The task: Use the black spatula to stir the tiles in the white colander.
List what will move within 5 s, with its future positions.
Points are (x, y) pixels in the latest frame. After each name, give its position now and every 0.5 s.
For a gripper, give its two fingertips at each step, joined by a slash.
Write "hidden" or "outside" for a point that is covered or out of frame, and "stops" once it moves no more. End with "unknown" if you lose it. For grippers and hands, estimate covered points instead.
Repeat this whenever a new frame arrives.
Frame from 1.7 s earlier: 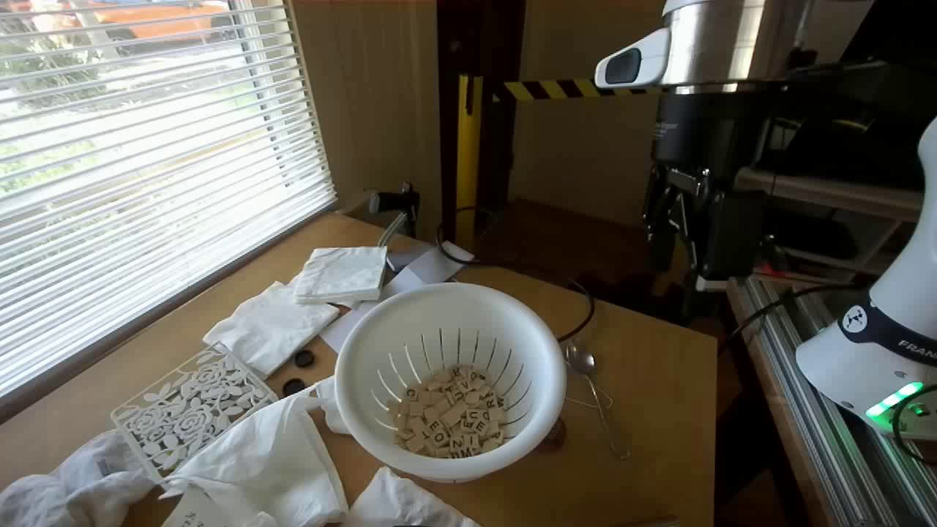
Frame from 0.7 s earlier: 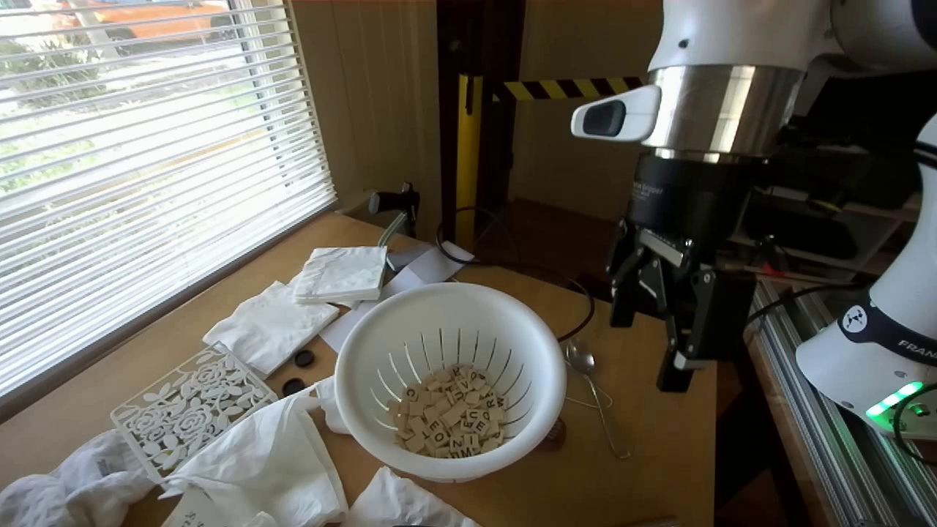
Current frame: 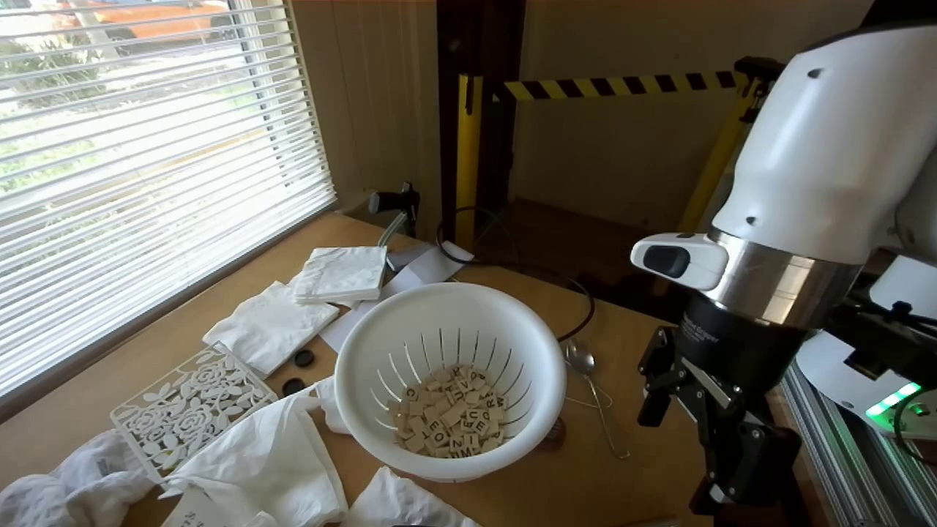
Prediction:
gripper: (647, 426)/(697, 506) (644, 424)/(686, 501) (643, 465)/outside (635, 471)/outside (620, 479)/outside (620, 494)/outside (614, 504)/outside (610, 505)/outside (606, 510)/outside outside outside

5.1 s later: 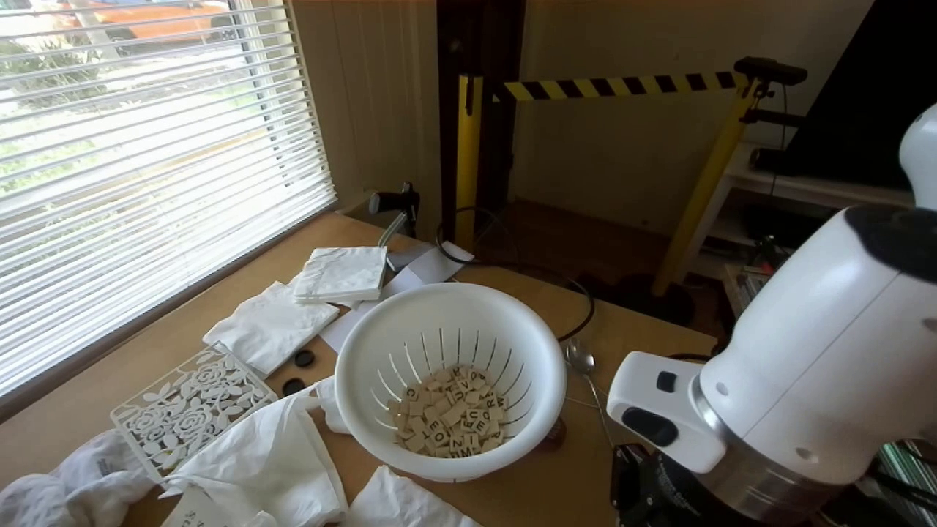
black spatula with metal handle: hidden hidden (518, 432) (533, 311) (536, 306) (536, 330) (516, 337) (495, 346) (484, 357) (481, 357) (491, 348)
gripper: outside outside (639, 378)/(651, 398) (643, 231)/(654, 248) (638, 237)/(655, 251) (614, 244)/(629, 257) (574, 250)/(588, 262) (527, 250)/(540, 259) (507, 264)/(522, 270) (499, 262)/(514, 268) (508, 240)/(522, 245)

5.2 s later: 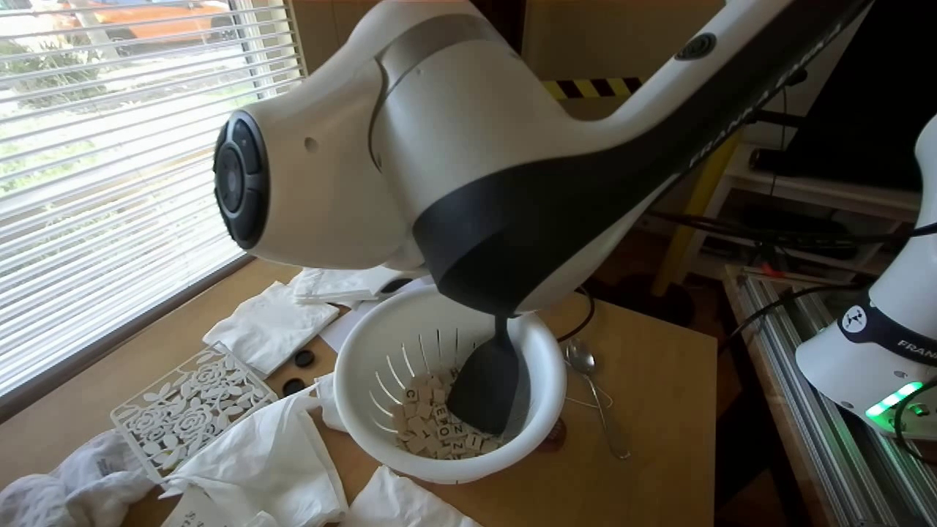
black spatula with metal handle: (498, 343) (492, 375) (484, 390) (474, 378) (507, 359) (525, 380) (516, 418) (493, 412) (502, 389) (544, 388) (558, 419)
white colander: (449, 381) (455, 392) (461, 405) (461, 405) (461, 405) (477, 419) (493, 433) (495, 435) (495, 434) (498, 432) (514, 446)
pile of wooden letter tiles: (451, 414) (455, 425) (460, 437) (461, 438) (461, 438) (473, 451) (485, 464) (488, 467) (488, 466) (490, 465) (501, 473)
gripper: (509, 234)/(524, 238) (492, 256)/(509, 258) (485, 271)/(501, 274) (482, 257)/(497, 260) (516, 230)/(532, 232) (514, 248)/(530, 248) (509, 292)/(525, 293) (487, 291)/(502, 293) (497, 267)/(512, 269) (533, 247)/(549, 247) (549, 280)/(564, 278)

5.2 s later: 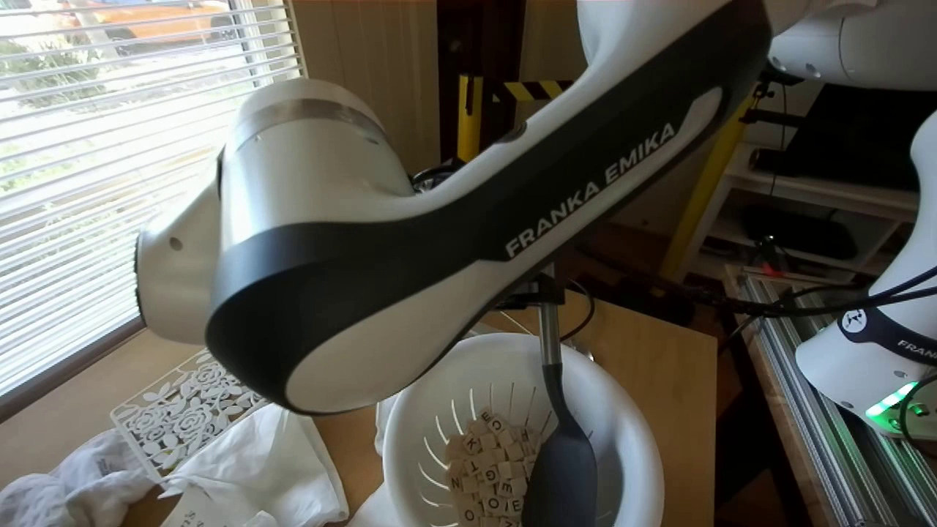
black spatula with metal handle: (558, 436) (515, 446) (488, 415) (479, 376) (502, 362) (537, 390) (525, 418) (504, 413) (515, 383) (527, 385) (513, 397)
white colander: (523, 454) (513, 459) (489, 444) (472, 421) (465, 409) (474, 419) (484, 433) (484, 431) (483, 422) stops
pile of wooden letter tiles: (508, 479) (503, 483) (487, 472) (475, 456) (470, 443) (478, 448) (483, 460) (480, 458) (479, 451) stops
gripper: (543, 295)/(558, 294) (518, 316)/(532, 317) (502, 295)/(516, 298) (498, 263)/(510, 268) (524, 248)/(537, 252) (554, 267)/(569, 270) (540, 308)/(554, 311) (532, 305)/(545, 309) (549, 272)/(562, 278) (585, 276)/(598, 280) (570, 296)/(582, 304)

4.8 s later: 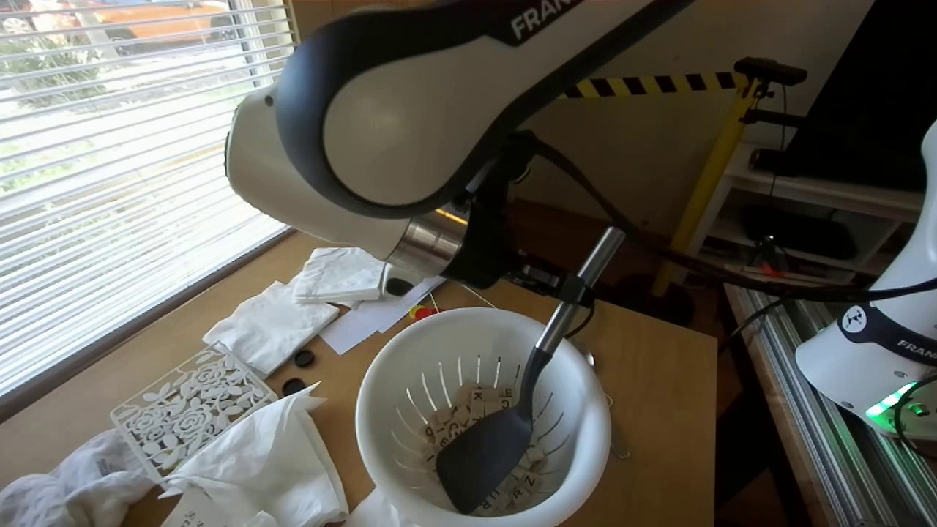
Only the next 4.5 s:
black spatula with metal handle: (517, 407) (507, 382) (511, 321) (495, 261) (483, 247) (498, 259) (459, 265) (444, 280) (441, 297) (441, 305)
gripper: (575, 291)/(588, 297) (588, 303)/(599, 315) (639, 271)/(648, 287) (582, 240)/(585, 253) (572, 241)/(574, 254) (582, 254)/(582, 266) (528, 274)/(525, 284) (505, 312)/(502, 321) (506, 294)/(497, 319) (546, 250)/(530, 290)

